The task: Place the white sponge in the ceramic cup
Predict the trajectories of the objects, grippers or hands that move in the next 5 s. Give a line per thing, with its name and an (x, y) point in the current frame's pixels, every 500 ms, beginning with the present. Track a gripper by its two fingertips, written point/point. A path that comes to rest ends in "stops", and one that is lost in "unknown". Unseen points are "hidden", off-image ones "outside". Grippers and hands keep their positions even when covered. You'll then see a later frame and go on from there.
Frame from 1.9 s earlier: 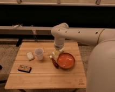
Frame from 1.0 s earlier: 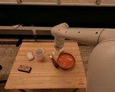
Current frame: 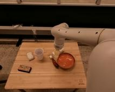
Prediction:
robot's right gripper: (57, 59)/(60, 49) (57, 59)/(60, 49) (56, 59)/(59, 49) (45, 66)/(48, 53) (31, 71)/(33, 58) (26, 70)/(28, 59) (26, 67)/(27, 56) (24, 64)/(25, 54) (27, 62)/(28, 53) (29, 62)/(30, 53) (30, 61)/(32, 52)

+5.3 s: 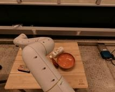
robot's right gripper: (30, 61)/(32, 53) (30, 62)/(32, 54) (30, 60)/(31, 57) (29, 58)/(29, 58) (27, 56)/(27, 55) (27, 54)/(27, 53) (27, 59)/(26, 52) (26, 60)/(24, 51) (26, 60)/(23, 51) (26, 59)/(23, 50) (27, 56)/(25, 48)

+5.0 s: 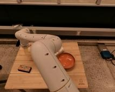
white sponge: (26, 45) (26, 45) (26, 45) (26, 45) (26, 45) (26, 45) (26, 46) (26, 46) (26, 45) (26, 43) (27, 41)
robot's right gripper: (27, 56)/(25, 48) (27, 56)/(25, 47) (27, 55)/(26, 46) (27, 54)/(26, 45) (28, 52)/(26, 44) (27, 52)/(25, 44) (26, 51)/(25, 46) (26, 49)/(26, 48) (26, 48)/(26, 48) (27, 46)/(27, 46) (27, 44)/(27, 44)

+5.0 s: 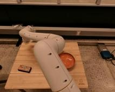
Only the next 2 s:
white sponge: (27, 41) (27, 42) (27, 42) (27, 42) (28, 43)
robot's right gripper: (27, 44)/(27, 44) (26, 45)/(26, 45) (26, 45)/(25, 45) (27, 45)/(26, 44) (27, 47)/(27, 46)

